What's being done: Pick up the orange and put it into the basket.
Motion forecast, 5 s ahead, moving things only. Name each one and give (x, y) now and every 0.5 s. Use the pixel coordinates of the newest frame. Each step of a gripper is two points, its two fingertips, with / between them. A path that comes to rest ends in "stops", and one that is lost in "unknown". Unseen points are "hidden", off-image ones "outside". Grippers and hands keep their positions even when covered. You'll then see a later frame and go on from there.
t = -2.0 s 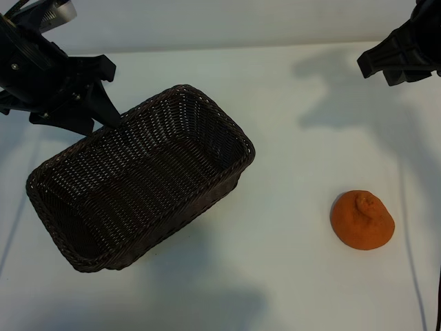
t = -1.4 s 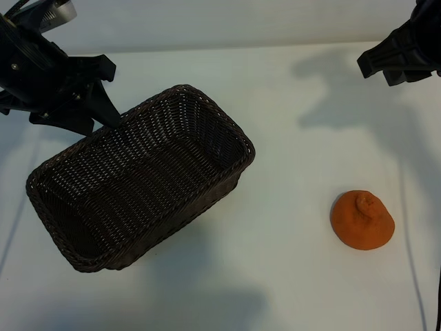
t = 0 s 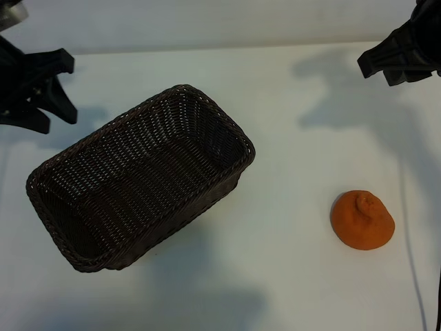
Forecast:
robot's left gripper: (46, 126)/(73, 117) (24, 130)/(52, 122) (23, 130)/(52, 120) (41, 173)/(69, 162) outside/(18, 165) outside/(32, 207) (14, 220)/(44, 207) (17, 207)/(46, 193) (30, 221)/(56, 206) (40, 221)/(64, 205) (65, 222)/(83, 209)

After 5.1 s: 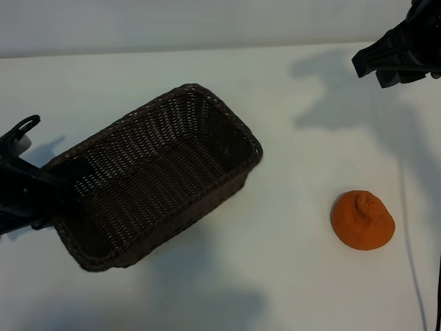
dark brown wicker basket: (148, 177) (157, 180) (157, 151) (149, 130) (145, 153) (155, 141) (184, 116) (198, 117) (203, 127) (222, 134) (229, 132)
robot's left gripper: (69, 221)/(79, 214) (73, 224)/(81, 218) (64, 173)/(73, 168) (48, 152)/(57, 148) (48, 161)/(57, 160) (63, 142)/(72, 139) (96, 118)/(104, 115) (110, 117)/(118, 114) (123, 129)/(131, 127) (144, 131)/(152, 129) (150, 128)/(158, 127)

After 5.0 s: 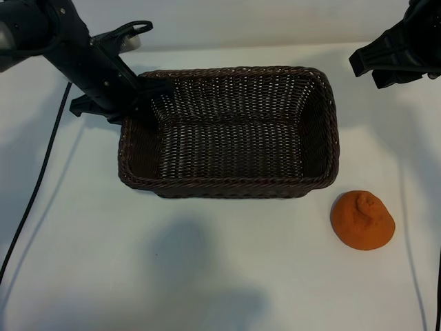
dark brown wicker basket: (229, 132) (229, 132) (239, 144) stops
robot's left gripper: (150, 128)/(158, 127) (148, 127)/(156, 126) (161, 142)/(168, 141) (161, 143)/(169, 141) (150, 143)/(178, 138) (104, 134)/(137, 131) (77, 102)/(113, 100) (98, 100)/(132, 96) (104, 154)/(136, 152) (100, 147)/(132, 146) (100, 147)/(132, 146)
robot's right gripper: (379, 80)/(402, 73) (379, 80)/(402, 73) (379, 80)/(402, 73) (379, 80)/(402, 73) (379, 80)/(402, 73) (379, 80)/(402, 73) (379, 80)/(402, 73) (379, 80)/(402, 73) (379, 80)/(402, 73) (379, 80)/(402, 73) (403, 82)/(428, 72)

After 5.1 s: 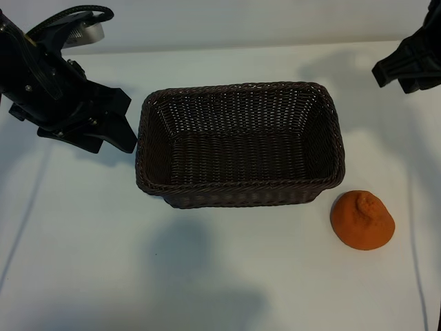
orange: (362, 220) (362, 220) (362, 220) (362, 220) (362, 220) (362, 220) (363, 220) (364, 219) (379, 208) (386, 138) (376, 105)
robot's left gripper: (100, 146)/(132, 146) (100, 146)/(132, 146) (101, 145)/(133, 145) (101, 144)/(133, 144) (102, 141)/(134, 141) (102, 141)/(134, 141) (103, 138)/(134, 139) stops
robot's right gripper: (406, 85)/(436, 73) (409, 135)/outside (392, 183)/(424, 172) (374, 190)/(401, 180) (371, 205)/(397, 196) (360, 208)/(385, 199) (355, 220)/(379, 212) (367, 219)/(372, 217) (384, 206)/(389, 203) (400, 117)/(406, 114) (403, 89)/(409, 87)

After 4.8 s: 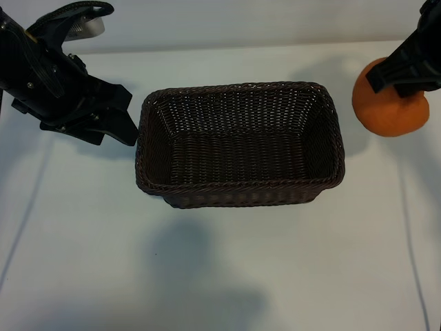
orange: (390, 98) (361, 113) (291, 134) (260, 124) (255, 125) (254, 134) (254, 145) (254, 154) stops
robot's right gripper: (402, 88)/(409, 85) (382, 99)/(388, 97) (293, 126)/(298, 123) (260, 111)/(265, 108) (258, 108)/(263, 105) (253, 136)/(258, 133) (251, 138)/(256, 135) (245, 147)/(269, 132) (259, 138)/(280, 124) (276, 128)/(296, 116) (300, 101)/(321, 87)

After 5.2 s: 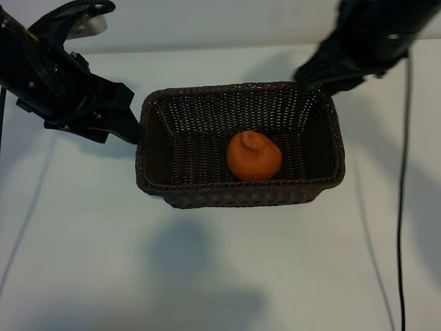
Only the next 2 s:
robot's right gripper: (326, 89)/(348, 76) (436, 104)/outside (427, 121)/outside (409, 130)/(434, 128) (405, 130)/(430, 128)

